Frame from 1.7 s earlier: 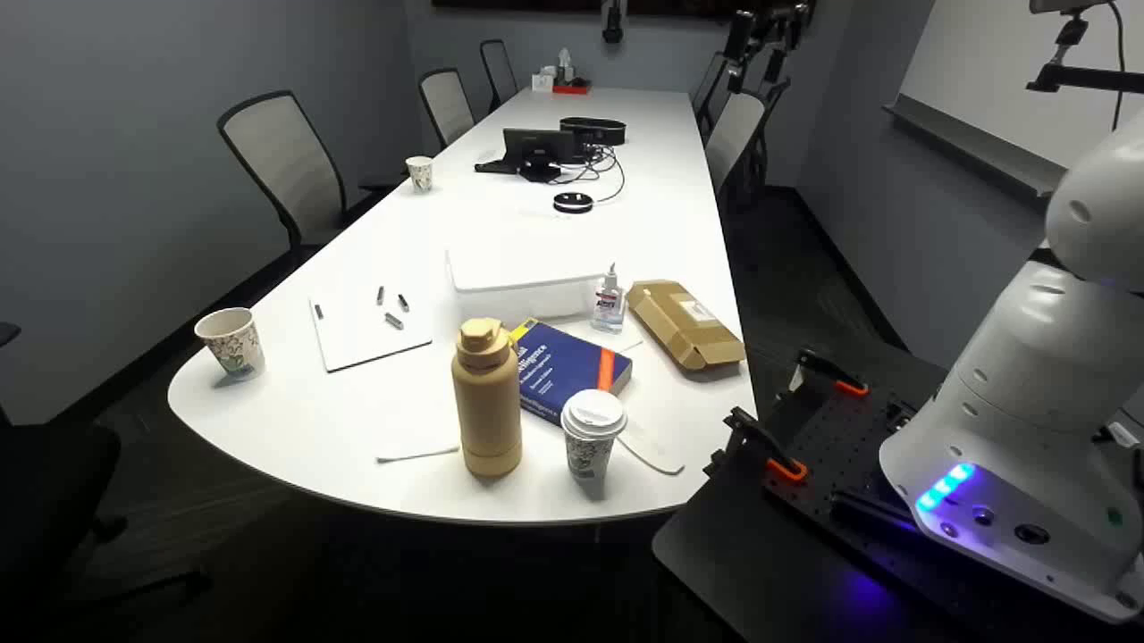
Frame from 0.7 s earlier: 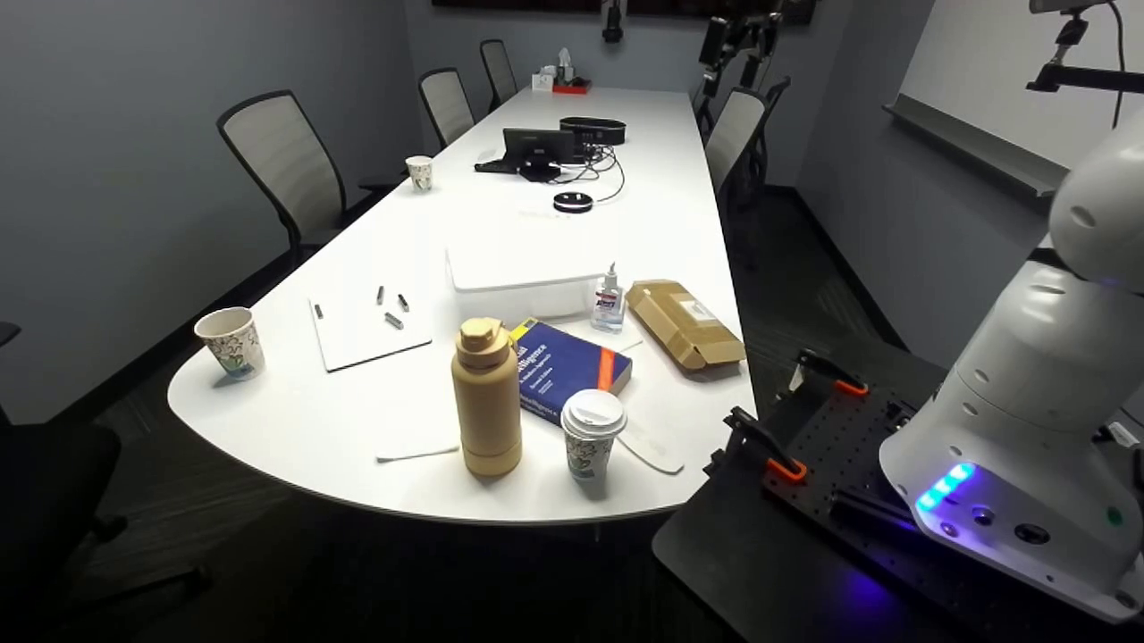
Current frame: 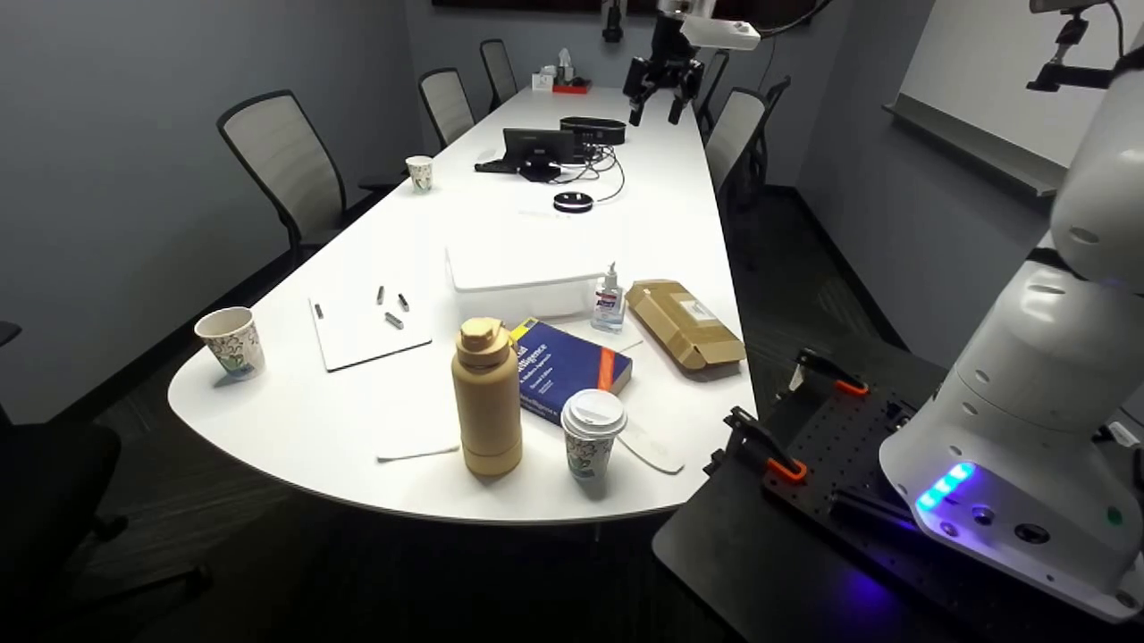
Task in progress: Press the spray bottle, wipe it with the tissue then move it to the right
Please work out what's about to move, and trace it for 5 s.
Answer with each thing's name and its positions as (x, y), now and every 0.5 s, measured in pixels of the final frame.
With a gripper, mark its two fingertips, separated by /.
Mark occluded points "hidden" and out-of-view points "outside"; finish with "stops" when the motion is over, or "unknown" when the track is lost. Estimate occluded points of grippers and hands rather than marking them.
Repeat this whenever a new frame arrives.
gripper: (671, 122)/(635, 124) (653, 155)/(614, 157) (639, 192)/(605, 192) (625, 215)/(615, 215) (620, 238)/(620, 238) (616, 255)/(616, 255) stops

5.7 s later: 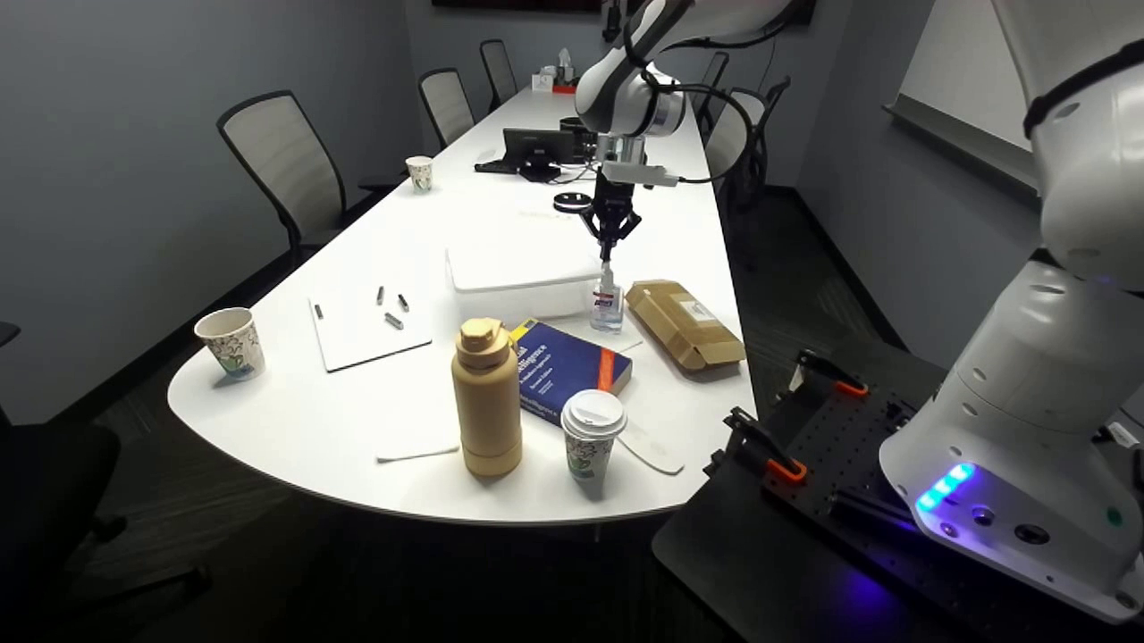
white paper tissue: (418, 429) (418, 429) (418, 429) (418, 429) (418, 429) (418, 429) (418, 429) (418, 429) (418, 428) (415, 420) (415, 404)
gripper: (606, 259)/(605, 259) (597, 248)/(597, 248) (574, 251)/(574, 252) (536, 297)/(531, 299) (517, 320)/(497, 333) (488, 338)/(463, 357) (468, 368)/(446, 389) (458, 387)/(437, 408) (452, 401)/(432, 423) (439, 407)/(429, 417) (435, 399)/(433, 401)

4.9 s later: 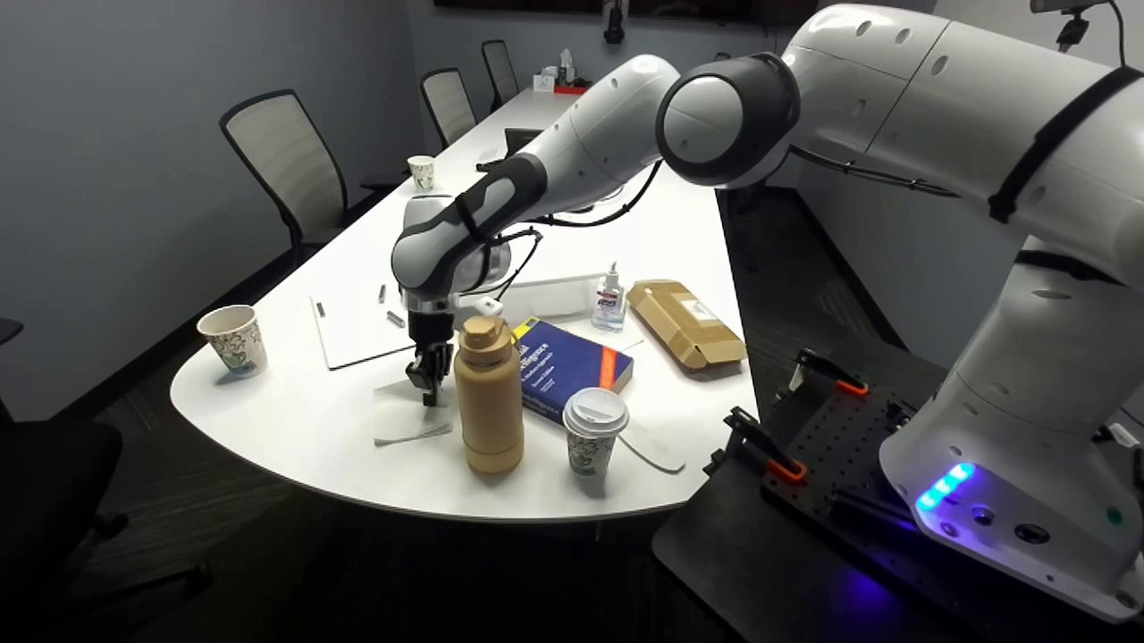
white paper tissue: (413, 413) (426, 351) (440, 303) (461, 280) (496, 274) (532, 279) (564, 285) (593, 293) (602, 308) (610, 324) (612, 335)
gripper: (433, 402)/(432, 404) (444, 349)/(442, 350) (457, 289)/(455, 290) (473, 275)/(471, 276) (519, 262)/(517, 263) (550, 274)/(547, 275) (576, 276)/(573, 277) (603, 282)/(600, 284) (617, 303)/(614, 305) (621, 314)/(618, 317) (616, 324)/(614, 326)

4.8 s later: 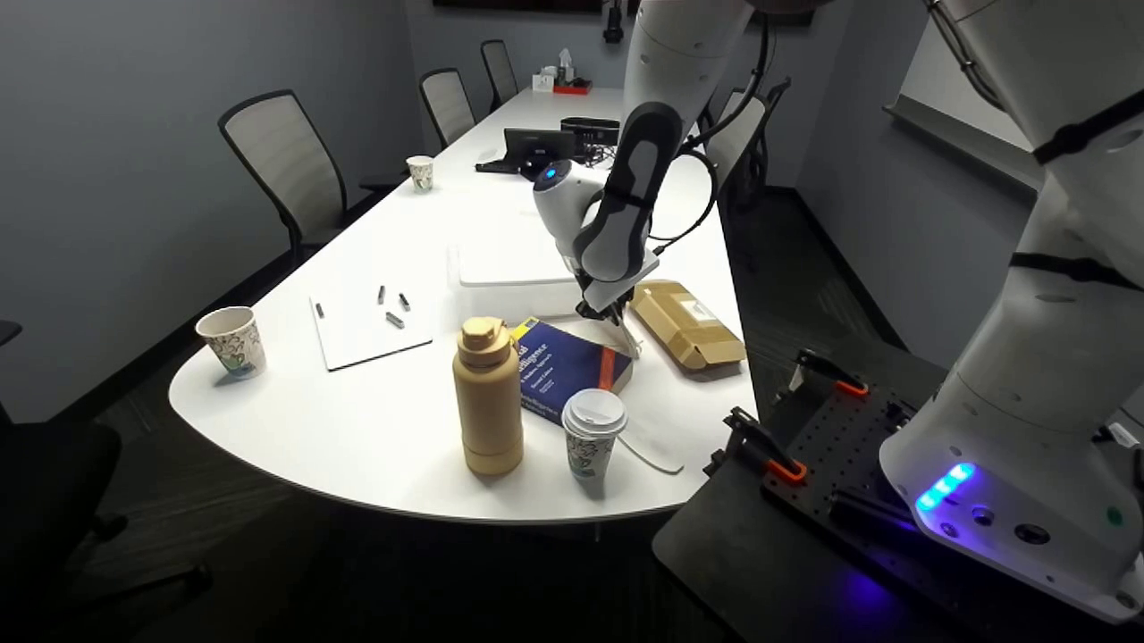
white paper tissue: (615, 334) (608, 338) (601, 341) (593, 339) (583, 332) (569, 317) (556, 300) (513, 290) (476, 290) (435, 317) (420, 357)
gripper: (619, 319)/(616, 321) (612, 329)/(609, 331) (601, 340)/(599, 342) (594, 338)/(592, 340) (586, 325)/(584, 328) (574, 306)/(572, 308) (562, 280)/(560, 282) (534, 259)/(532, 261) (496, 269)/(494, 271) (457, 308)/(456, 310) (440, 331)/(436, 343)

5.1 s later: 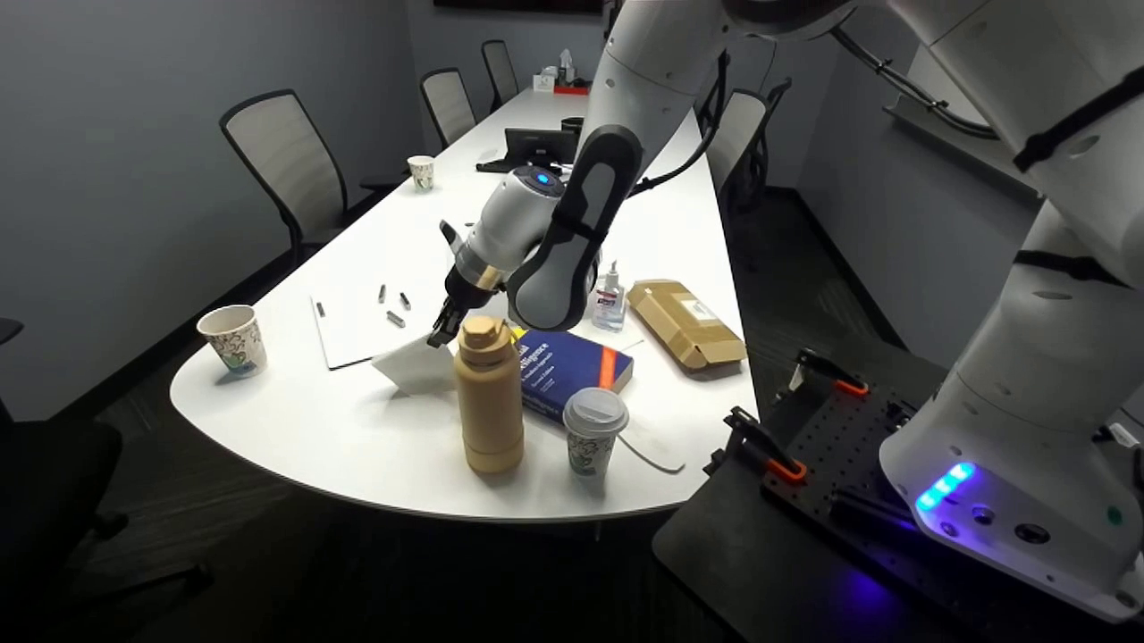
white paper tissue: (418, 363) (417, 407) stops
gripper: (438, 328)/(433, 343) (460, 275)/(443, 301) (531, 218)/(505, 236) (604, 224)/(573, 231) (605, 252)/(565, 248) (604, 266)/(563, 253) (612, 263)/(571, 248) (628, 261)/(587, 247) (635, 266)/(594, 254) stops

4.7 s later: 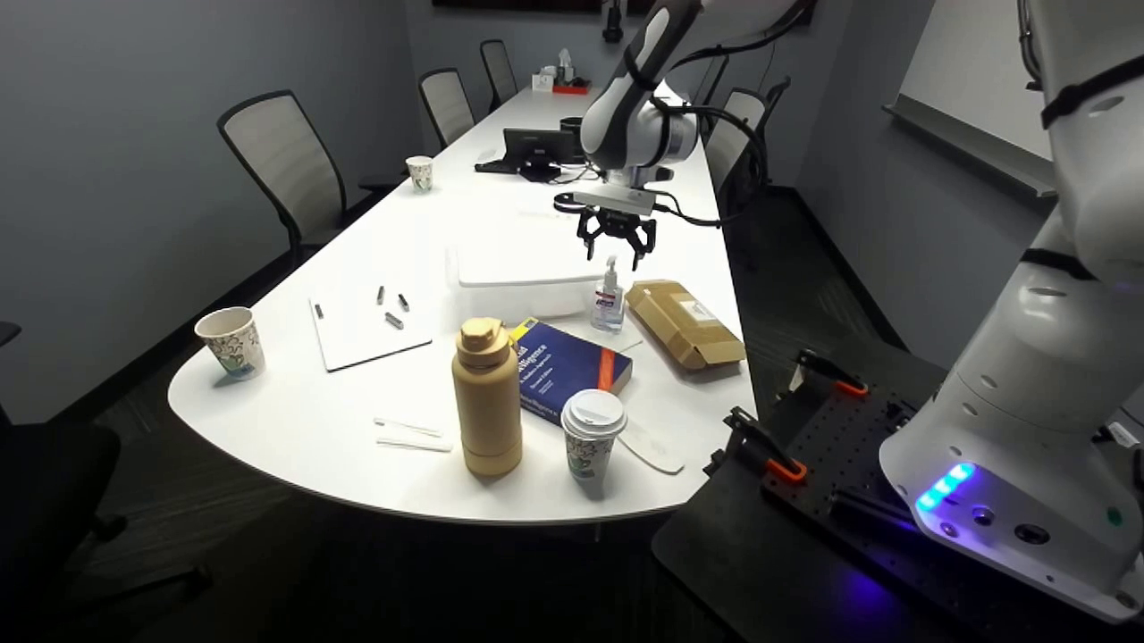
clear sanitizer pump bottle: (610, 300) (610, 300) (609, 300) (607, 299) (602, 289) (606, 264) (621, 236) (644, 212) (660, 210) (657, 226) (638, 245)
gripper: (634, 268)/(593, 258) (638, 266)/(598, 258) (622, 268)/(602, 264) (615, 267)/(605, 265) (608, 256)/(600, 254) (611, 231)/(602, 229) (629, 201)/(619, 199) (657, 175)/(648, 172) (676, 178)/(668, 175) (669, 195)/(661, 193) (667, 204)/(652, 200)

